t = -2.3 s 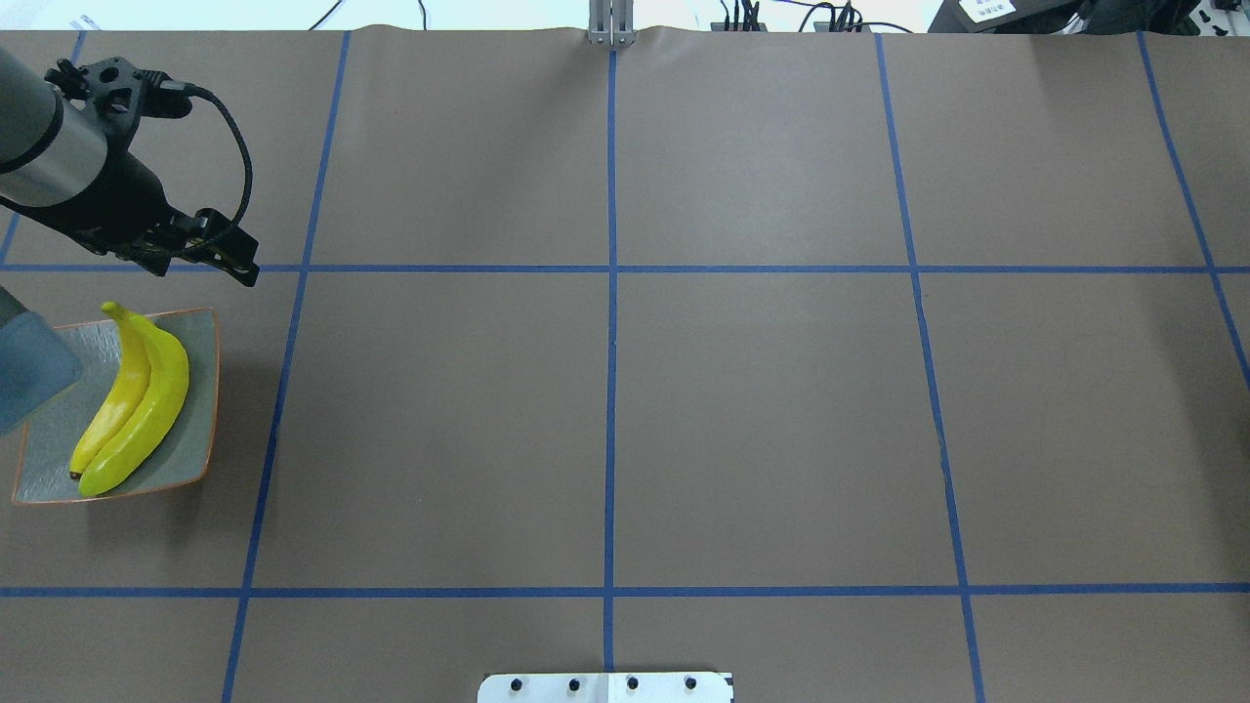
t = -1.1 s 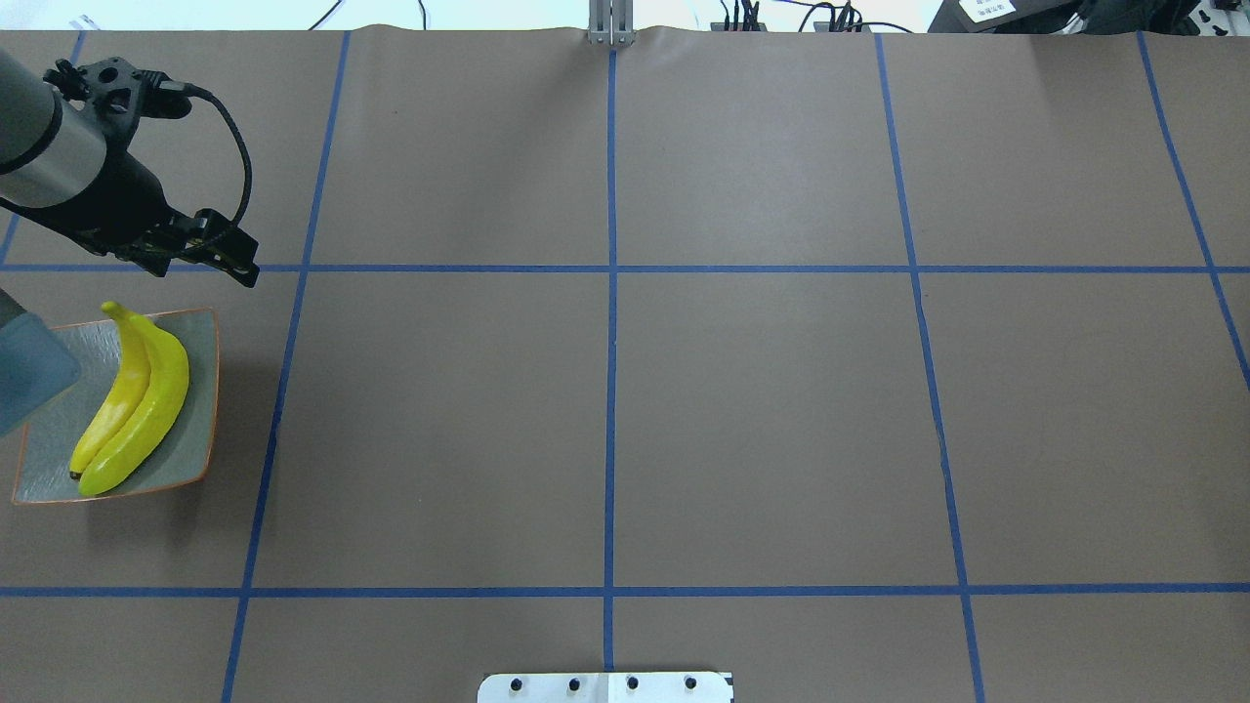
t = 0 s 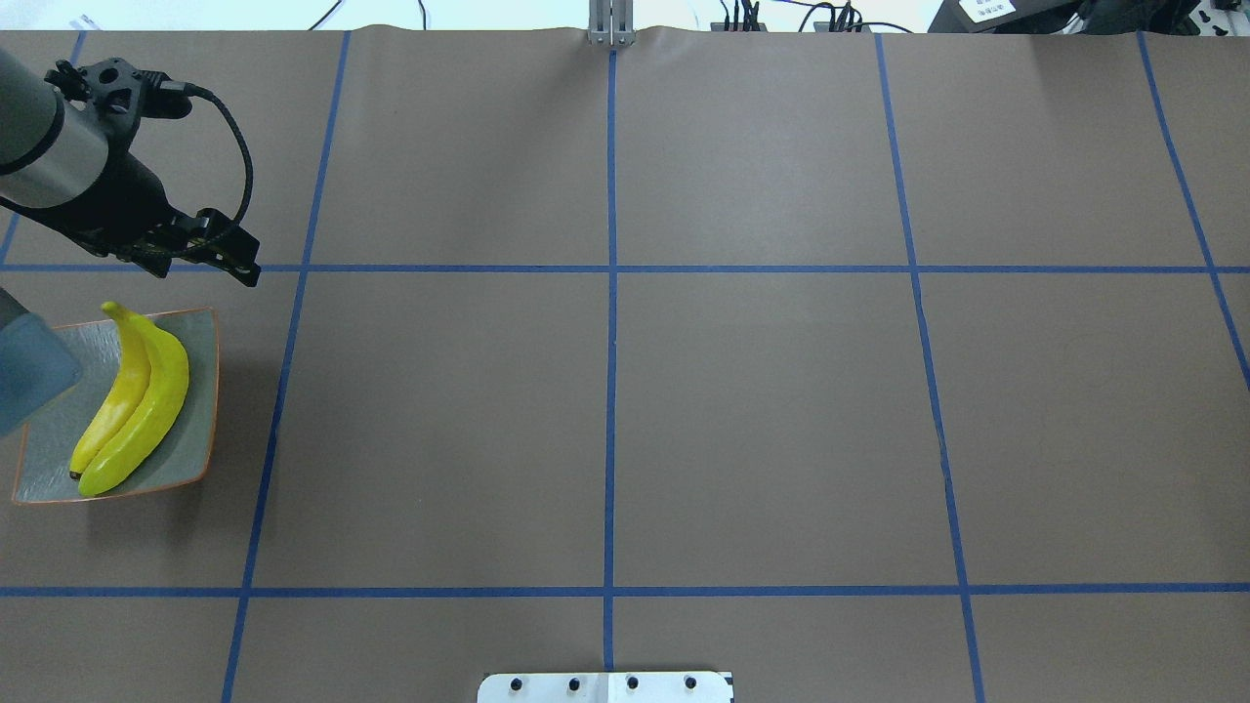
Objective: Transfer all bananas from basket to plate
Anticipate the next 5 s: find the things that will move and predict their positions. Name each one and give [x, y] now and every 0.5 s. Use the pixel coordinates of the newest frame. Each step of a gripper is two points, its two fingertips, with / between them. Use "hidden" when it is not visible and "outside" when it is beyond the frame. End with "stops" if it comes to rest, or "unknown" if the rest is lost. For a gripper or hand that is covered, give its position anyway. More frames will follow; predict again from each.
yellow banana: hidden hidden hidden [1246, 172] [1011, 210] [850, 250] [781, 274] [711, 298] [687, 319] [680, 326] [675, 326]
robot's left gripper: [171, 269]/[253, 279] [176, 271]/[258, 279] [195, 263]/[275, 269] [259, 248]/[331, 257] [395, 268]/[464, 275] [498, 289]/[561, 289] [576, 313]/[641, 317] [610, 331]/[677, 334] [626, 335]/[691, 340] [636, 345]/[699, 352] [644, 358]/[705, 366]
robot's right gripper: outside outside outside [1202, 175]/[1234, 178] [983, 165]/[1014, 173] [834, 207]/[866, 217] [740, 238]/[772, 247] [694, 255]/[725, 266] [676, 269]/[708, 283] [669, 278]/[701, 292] [662, 276]/[694, 290]

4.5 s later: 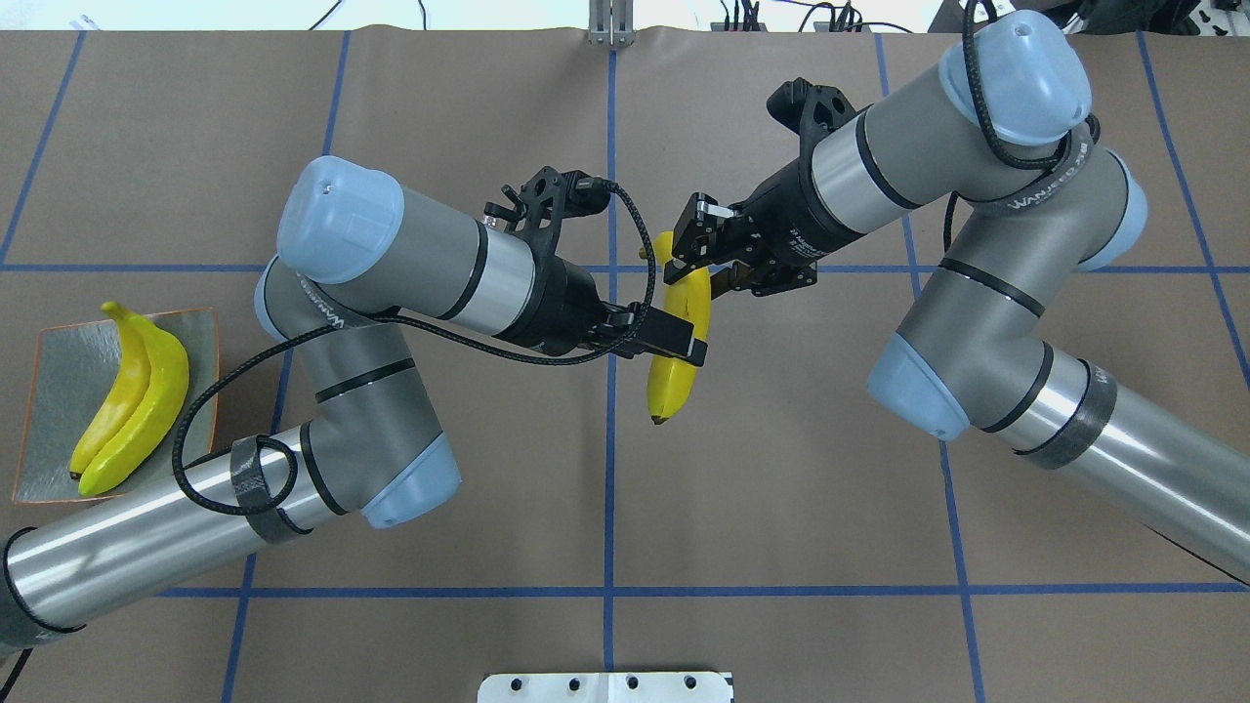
yellow banana: [680, 326] [675, 326] [674, 326] [665, 324] [623, 315] [443, 279] [255, 277] [124, 283] [46, 315] [35, 351] [42, 388]
robot's left gripper: [636, 346]/[700, 353] [645, 358]/[705, 366] [655, 368]/[708, 375] [674, 375]/[701, 379] [654, 373]/[679, 376] [479, 318]/[501, 316] [275, 333]/[300, 337] [115, 329]/[145, 342] outside/[17, 352] outside/[1, 410] outside/[16, 440]
robot's right gripper: [669, 278]/[701, 292] [662, 276]/[694, 290] [661, 275]/[693, 290] [658, 273]/[694, 289] [670, 244]/[739, 278] [742, 238]/[805, 272] [771, 241]/[833, 275] [785, 250]/[846, 283] stops

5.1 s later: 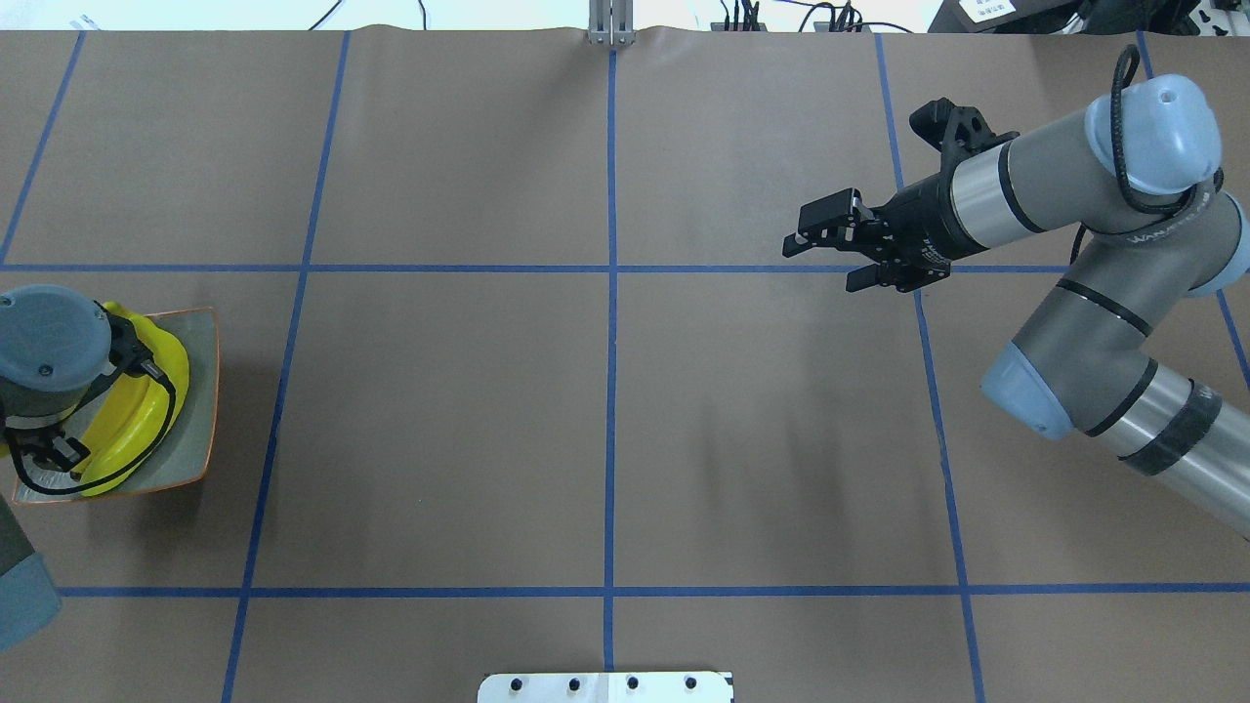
yellow banana: [43, 392] [54, 396] [65, 399] [75, 399] stops
robot's left gripper: outside/[18, 444] outside/[15, 456] outside/[16, 457] outside/[57, 468] [62, 384]/[137, 438] [145, 346]/[224, 394] [166, 340]/[247, 383] [171, 337]/[254, 379] stops
robot's right gripper: [786, 251]/[844, 283] [786, 251]/[844, 283] [786, 250]/[843, 282] [786, 250]/[844, 282] [804, 233]/[861, 266] [945, 182]/[1000, 220] [1153, 181]/[1220, 204] outside outside outside outside

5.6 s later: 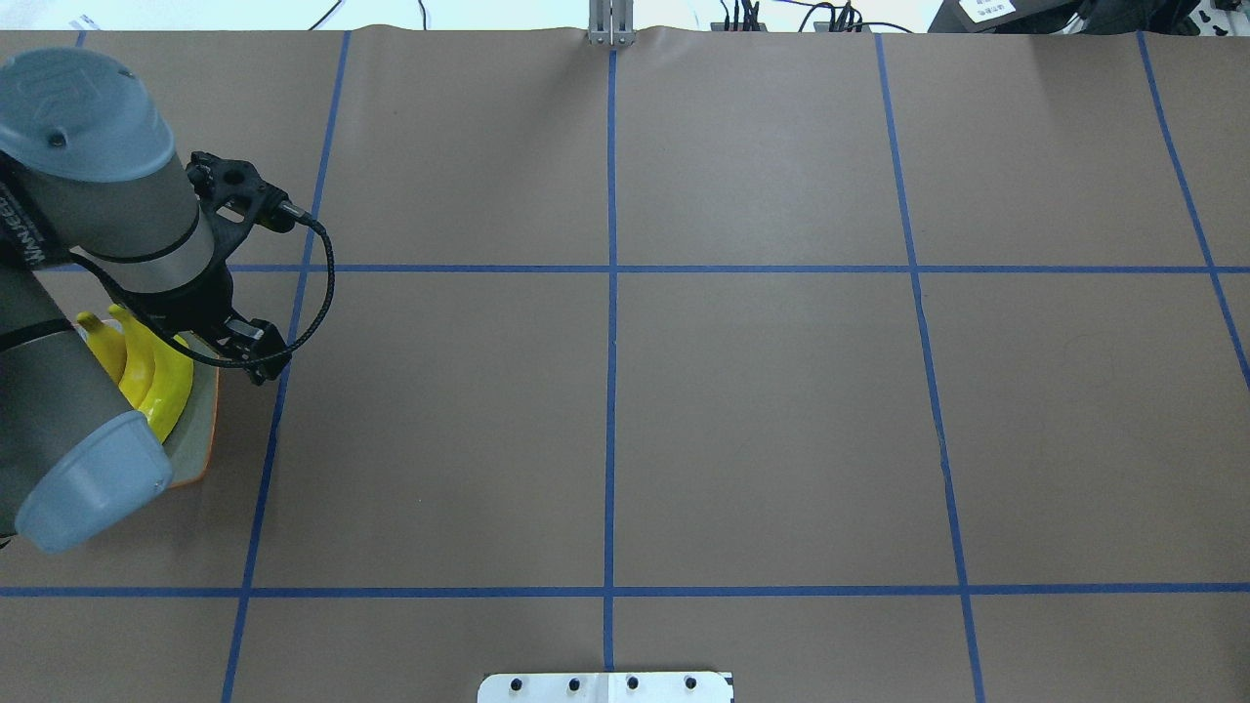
yellow banana: hidden hidden hidden hidden hidden hidden hidden hidden [1098, 199] [873, 220] [760, 264]
robot's left gripper: [178, 334]/[260, 376] [179, 334]/[263, 374] [178, 335]/[262, 375] [179, 334]/[263, 374] [181, 334]/[265, 373] [184, 332]/[268, 372] [187, 331]/[270, 370] [219, 318]/[301, 353] [308, 299]/[385, 317] [393, 273]/[467, 277] [448, 270]/[517, 257]
robot's right gripper: outside outside outside outside outside outside outside outside [1082, 227]/[1110, 231] [858, 239]/[888, 250] [736, 286]/[766, 297]

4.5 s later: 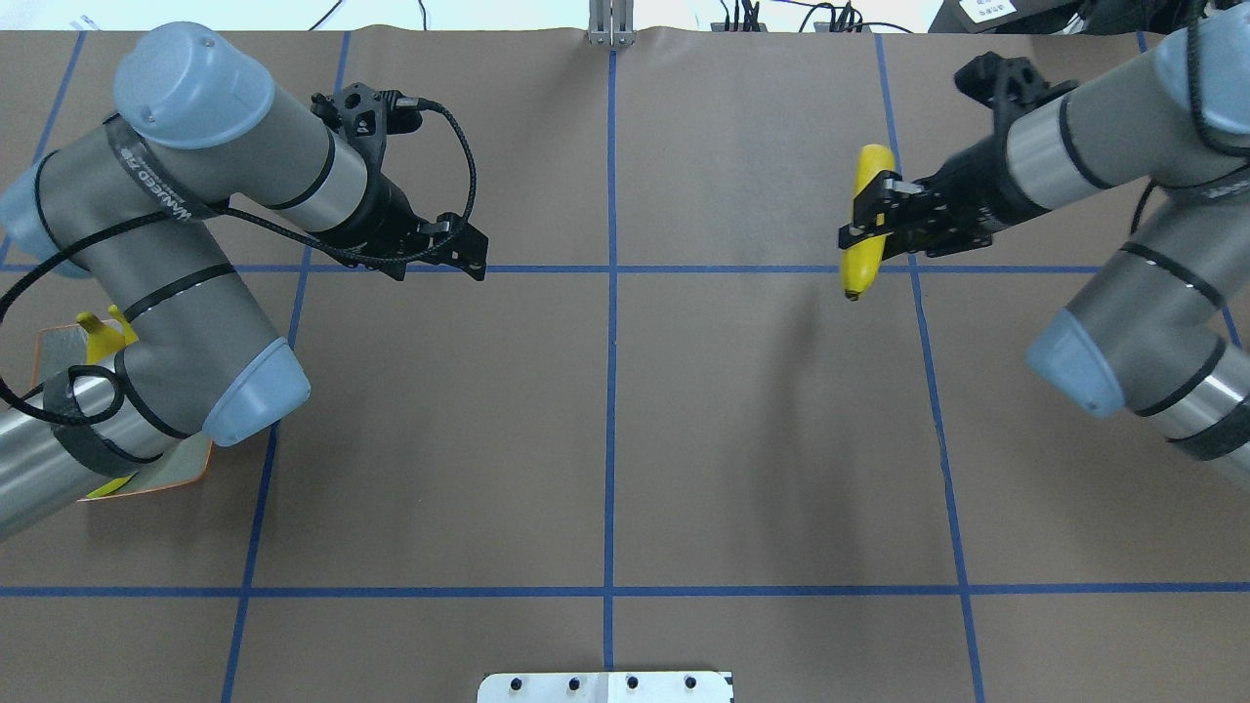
yellow banana: [867, 221] [757, 265] [706, 282] [663, 297] [618, 322] [601, 329] [588, 334] [584, 336] [581, 336] [570, 341] [548, 346]
robot's left gripper: [395, 273]/[469, 276] [450, 270]/[518, 256] [487, 267]/[551, 237] [507, 266]/[565, 224] [530, 273]/[584, 222] [540, 278]/[594, 225] [557, 298]/[612, 247] [569, 304]/[623, 254] [586, 312]/[629, 275] [601, 313]/[627, 291] [573, 316]/[600, 295]
robot's right gripper: [853, 240]/[883, 251] [733, 287]/[763, 298] [669, 314]/[699, 322] [640, 329]/[668, 335] [592, 354]/[618, 360] [572, 364]/[598, 370] [562, 364]/[588, 370] [558, 364]/[584, 370] [555, 364]/[582, 369] [555, 354]/[600, 364] [614, 345]/[659, 358]

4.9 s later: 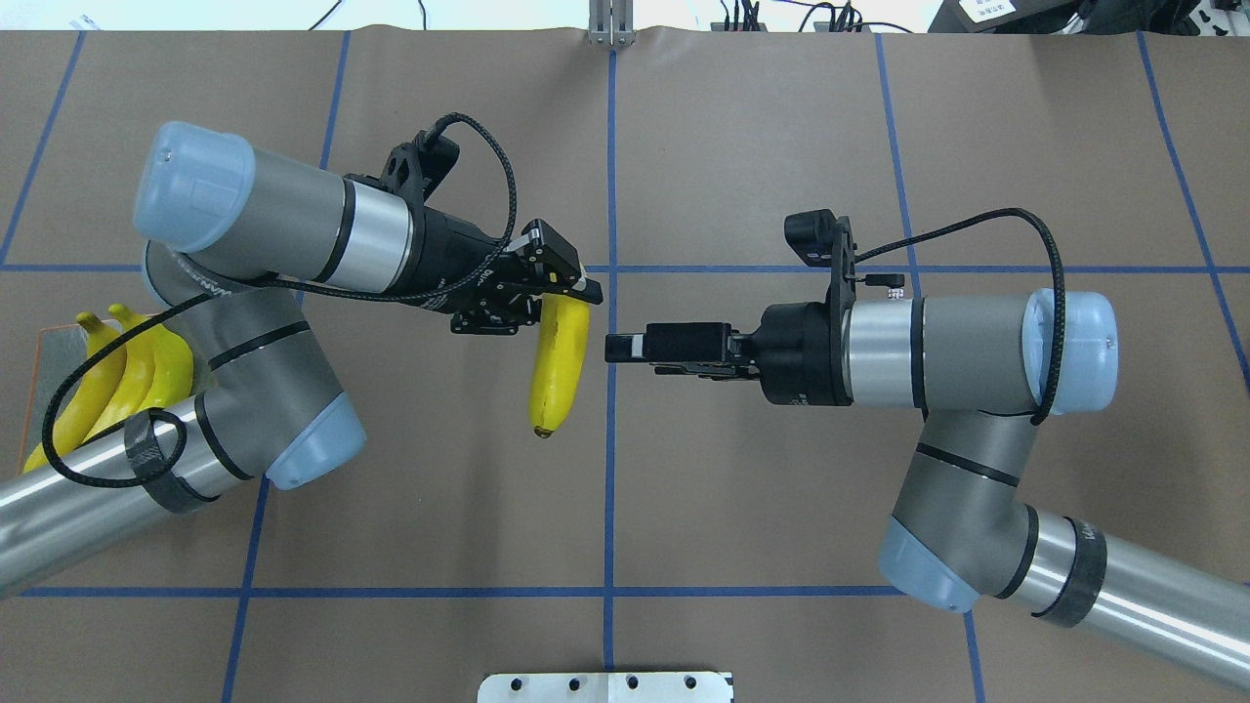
yellow banana: [560, 346] [475, 347] [355, 409] [277, 440] [233, 415] [201, 405] [174, 405] [162, 407] stops
robot's left gripper: [584, 316]/[611, 295] [502, 316]/[534, 303] [390, 375]/[429, 376] [292, 419]/[335, 427] [215, 410]/[258, 424] [175, 400]/[215, 416] [148, 400]/[186, 415] [134, 406]/[171, 422] [138, 409]/[174, 425] [133, 406]/[186, 429] [130, 384]/[209, 421]
robot's right gripper: [603, 349]/[650, 361] [664, 327]/[707, 341] [716, 311]/[759, 328] [814, 276]/[862, 294] [904, 224]/[957, 239] [939, 217]/[996, 226] stops

